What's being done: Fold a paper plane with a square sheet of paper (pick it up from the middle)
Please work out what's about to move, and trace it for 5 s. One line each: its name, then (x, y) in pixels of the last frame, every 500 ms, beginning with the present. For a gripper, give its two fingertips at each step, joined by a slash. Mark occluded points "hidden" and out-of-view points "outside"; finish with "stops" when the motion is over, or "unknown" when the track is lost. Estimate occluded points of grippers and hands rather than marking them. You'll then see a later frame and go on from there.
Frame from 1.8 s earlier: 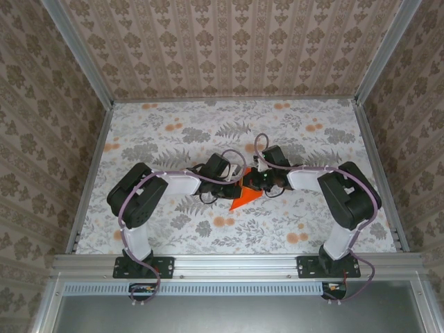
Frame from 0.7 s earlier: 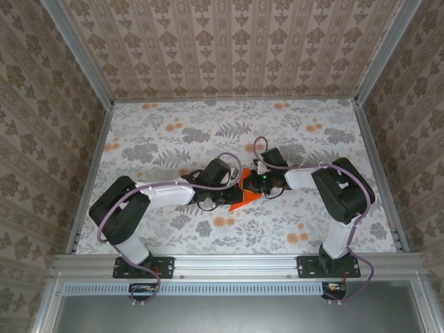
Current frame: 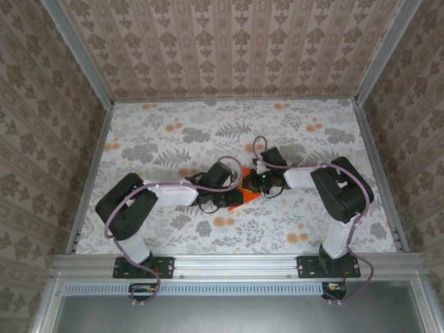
robot's left gripper: (239, 202)/(242, 201) (239, 200)/(240, 200) (235, 201)/(236, 201) (232, 203)/(232, 203) (229, 204)/(229, 204) (233, 204)/(234, 204) (230, 204)/(231, 204) stops
robot's right gripper: (242, 188)/(242, 188) (242, 188)/(242, 188) (242, 188)/(242, 188) (242, 188)/(242, 188) (242, 188)/(242, 188) (241, 187)/(241, 187) (241, 187)/(241, 187) (241, 187)/(241, 187) (241, 185)/(241, 185) (235, 197)/(235, 197) (234, 199)/(234, 199)

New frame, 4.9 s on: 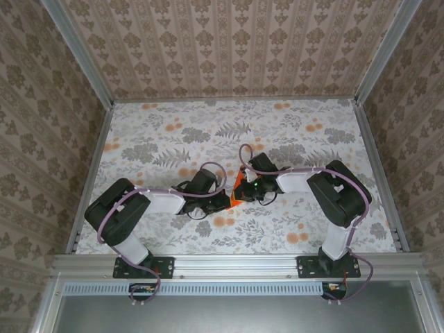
robot's right gripper: (234, 199)/(234, 199) (234, 199)/(234, 199) (234, 199)/(234, 199) (234, 199)/(234, 199) (234, 197)/(234, 197) (232, 198)/(232, 198) (243, 179)/(243, 179) (235, 191)/(235, 191) (233, 197)/(233, 197) (240, 184)/(240, 184) (241, 177)/(242, 177)

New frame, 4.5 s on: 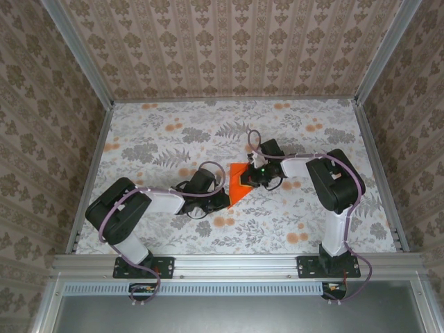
robot's left gripper: (229, 204)/(229, 204) (224, 207)/(225, 207) (229, 196)/(231, 196) (232, 194)/(234, 194) (230, 194)/(231, 194) (230, 195)/(230, 195) (229, 196)/(229, 196) (229, 196)/(229, 196) (219, 183)/(230, 179) (195, 180)/(212, 171) (191, 184)/(207, 174)
robot's right gripper: (240, 183)/(240, 184) (241, 177)/(242, 177) (236, 181)/(238, 182) (235, 182)/(237, 183) (233, 181)/(234, 182) (233, 182)/(235, 183) (235, 186)/(236, 186) (248, 167)/(250, 168) (250, 173)/(258, 177) (235, 185)/(241, 189) (230, 182)/(231, 182)

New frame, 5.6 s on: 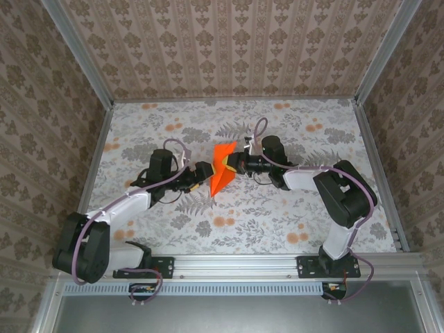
orange folded paper: (223, 167) (220, 162) (218, 161) (208, 162) (194, 168) (202, 175) (205, 179) (207, 182) (211, 185) (215, 188) (220, 191)
robot's left gripper: (202, 181)/(215, 172) (210, 174)/(219, 165) (215, 170)/(217, 169) (203, 167)/(203, 167) (189, 177)/(195, 178) (195, 180)/(214, 177) (165, 187)/(185, 176) (164, 191)/(182, 178) (171, 187)/(188, 175) (183, 195)/(199, 182) (195, 195)/(208, 184)
robot's right gripper: (222, 163)/(223, 163) (219, 156)/(220, 157) (220, 156)/(220, 158) (238, 156)/(248, 161) (257, 163)/(271, 168) (252, 173)/(266, 176) (198, 191)/(205, 190) (203, 198)/(209, 197) (222, 210)/(229, 205) (215, 199)/(222, 198) (220, 197)/(227, 198)

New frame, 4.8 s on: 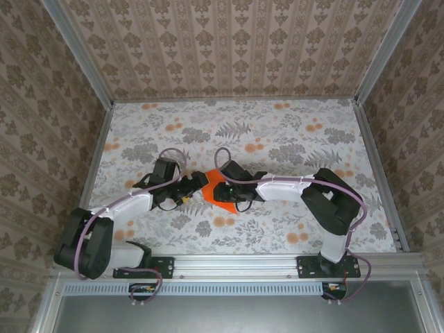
robot's left gripper: (192, 194)/(206, 183) (198, 197)/(209, 187) (203, 196)/(209, 190) (209, 191)/(212, 187) (213, 188)/(214, 188) (216, 185)/(216, 185) (216, 186)/(216, 186) (216, 186)/(216, 186) (207, 185)/(211, 180) (196, 187)/(201, 178) (207, 190)/(212, 185)
robot's right gripper: (216, 196)/(224, 196) (221, 195)/(227, 196) (222, 193)/(227, 196) (222, 193)/(227, 196) (226, 192)/(238, 192) (222, 200)/(233, 193) (220, 197)/(229, 191) (225, 197)/(230, 194) (225, 199)/(225, 198) stops

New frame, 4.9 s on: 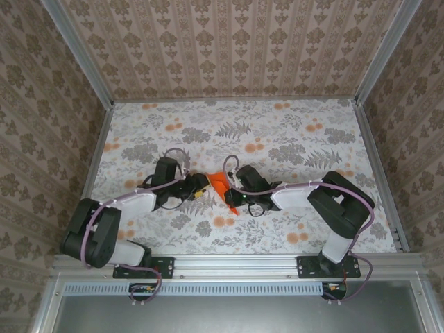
robot's left gripper: (205, 189)/(210, 183) (215, 191)/(218, 188) (220, 190)/(222, 188) (221, 190)/(223, 188) (222, 189)/(223, 187) (222, 189)/(224, 188) (222, 189)/(224, 188) (221, 188)/(223, 185) (225, 190)/(227, 188) (226, 194)/(228, 193) (225, 194)/(226, 192)
robot's right gripper: (225, 197)/(225, 197) (225, 199)/(225, 199) (227, 202)/(229, 202) (228, 204)/(232, 204) (233, 205)/(238, 204) (232, 206)/(235, 206) (234, 208)/(235, 208) (233, 208)/(234, 208) (233, 206)/(234, 206) (232, 205)/(233, 206) (233, 209)/(237, 210)

